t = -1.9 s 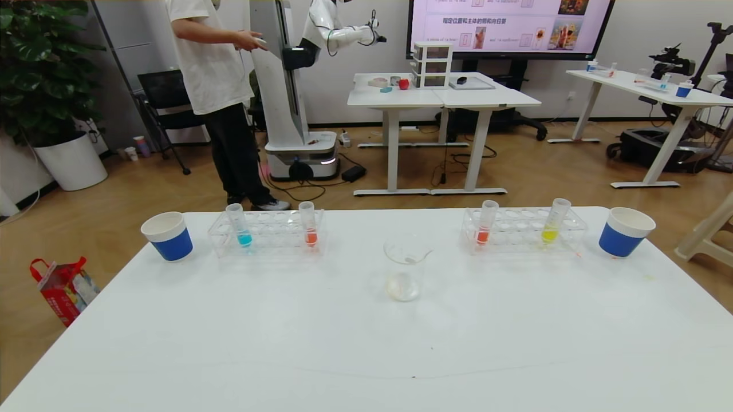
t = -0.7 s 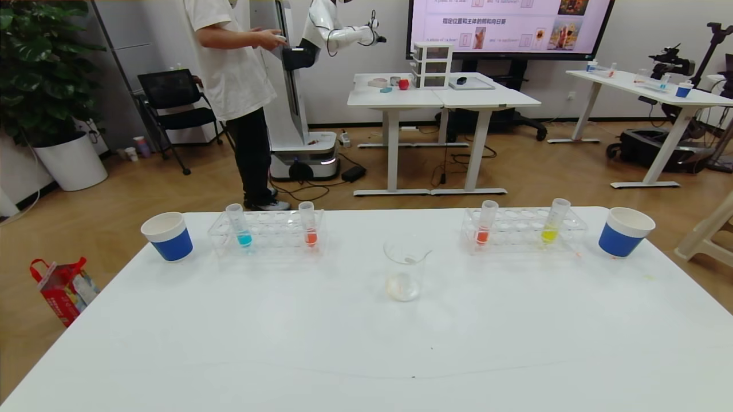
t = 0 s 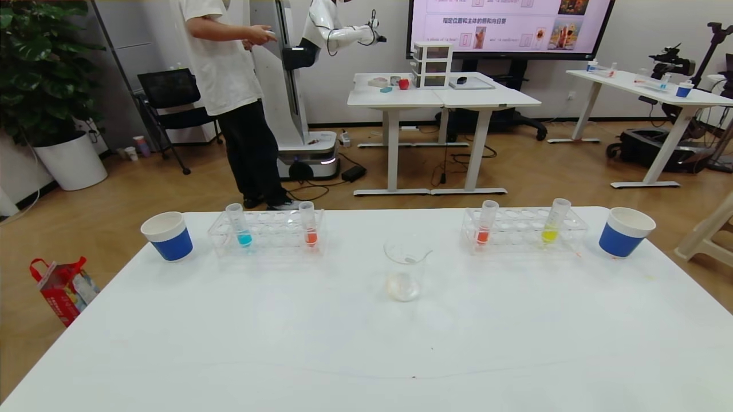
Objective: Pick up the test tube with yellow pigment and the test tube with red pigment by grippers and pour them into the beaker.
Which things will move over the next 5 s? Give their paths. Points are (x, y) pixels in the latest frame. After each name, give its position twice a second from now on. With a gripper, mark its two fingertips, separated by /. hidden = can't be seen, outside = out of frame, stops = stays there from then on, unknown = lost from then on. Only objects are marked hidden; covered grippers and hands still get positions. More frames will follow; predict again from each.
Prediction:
test tube with yellow pigment: (554, 223) (554, 223) (554, 223) (554, 223) (554, 223) (555, 223) (559, 214) (568, 193) (533, 187) (485, 184) (440, 183)
robot's right gripper: outside (613, 178)/(673, 174) (556, 197)/(602, 194) (536, 200)/(576, 199) (530, 200)/(568, 198) (543, 197)/(554, 197) (547, 189)/(559, 189) (556, 166)/(568, 165) (529, 158)/(540, 155) (461, 145)/(471, 137) (415, 166)/(424, 154)

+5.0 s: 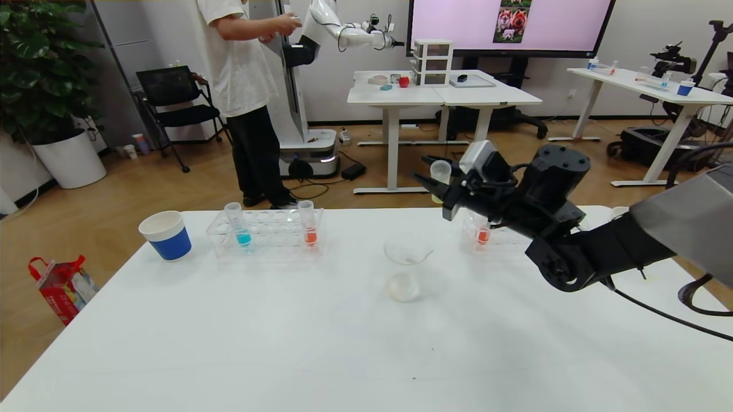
test tube with yellow pigment: (440, 183) (425, 181) (416, 181) (414, 188) (412, 195) (412, 198) (411, 200) (409, 198) (409, 197) (416, 192) (448, 174)
robot's right gripper: (415, 166)/(424, 154) (399, 167)/(407, 154) (390, 172)/(396, 157) (386, 191)/(391, 176) (385, 196)/(388, 181) (386, 199)/(389, 186) (385, 204)/(387, 191) (384, 202)/(386, 191) (380, 203)/(382, 192) (384, 193)/(388, 179) (419, 161)/(429, 146)

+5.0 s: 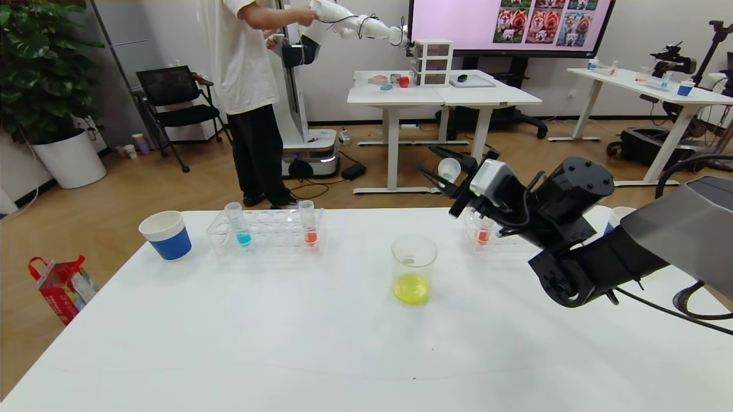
test tube with yellow pigment: (448, 174) (467, 184) (539, 175) (614, 166) (661, 173) (646, 197) (636, 211) (622, 224) stops
robot's right gripper: (419, 161)/(429, 146) (445, 156)/(458, 150) (493, 152)/(506, 149) (590, 138)/(604, 137) (645, 145)/(660, 146) (637, 167)/(651, 168) (627, 185)/(640, 186) (606, 182)/(654, 186) (570, 160)/(617, 161) (537, 125)/(587, 127) (633, 57)/(702, 64)

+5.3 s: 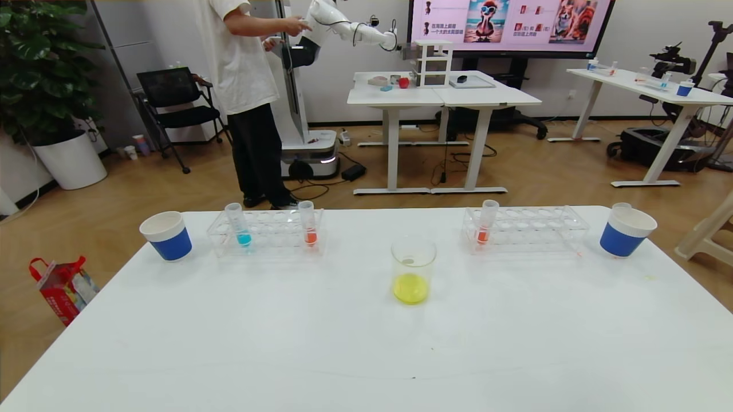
robot's left gripper: outside outside outside outside outside outside (24, 261)/(109, 262) (148, 226)/(215, 226) (228, 225)/(288, 223) (265, 227)/(317, 225) (282, 215)/(330, 214)

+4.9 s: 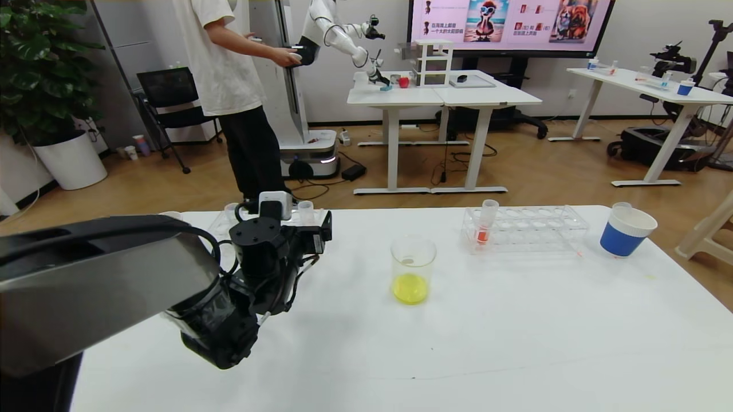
test tube with red pigment: (309, 225) (309, 225) (309, 225) (308, 224) (307, 214) (314, 195) (342, 186) (391, 188) (406, 191) (402, 200) (400, 203)
robot's left gripper: (278, 217)/(327, 215) (284, 215)/(330, 214) (286, 214)/(332, 213) (303, 210)/(315, 209) (300, 200)/(313, 200) (299, 175)/(312, 175) (338, 168)/(349, 172) (399, 172)/(409, 182) (425, 189)/(430, 203) (412, 198)/(416, 212) (413, 196)/(415, 210)

